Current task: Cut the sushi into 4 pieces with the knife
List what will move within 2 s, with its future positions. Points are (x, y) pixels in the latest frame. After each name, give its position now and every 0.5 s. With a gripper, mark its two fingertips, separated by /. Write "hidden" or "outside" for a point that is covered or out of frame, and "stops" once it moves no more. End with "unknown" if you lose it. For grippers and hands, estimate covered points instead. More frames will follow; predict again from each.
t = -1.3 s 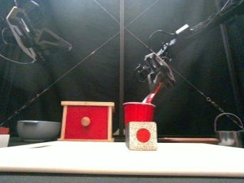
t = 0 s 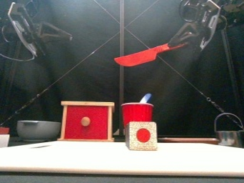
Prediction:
red plastic knife: (147, 55) (131, 72) (126, 73) stops
robot's left gripper: (63, 37)/(63, 37) (76, 51)/(69, 36) (87, 67)/(82, 56) (94, 73)/(93, 65) (95, 77)/(93, 70)
robot's right gripper: (172, 42)/(171, 43) (160, 60)/(160, 61) (157, 56)/(157, 57) stops

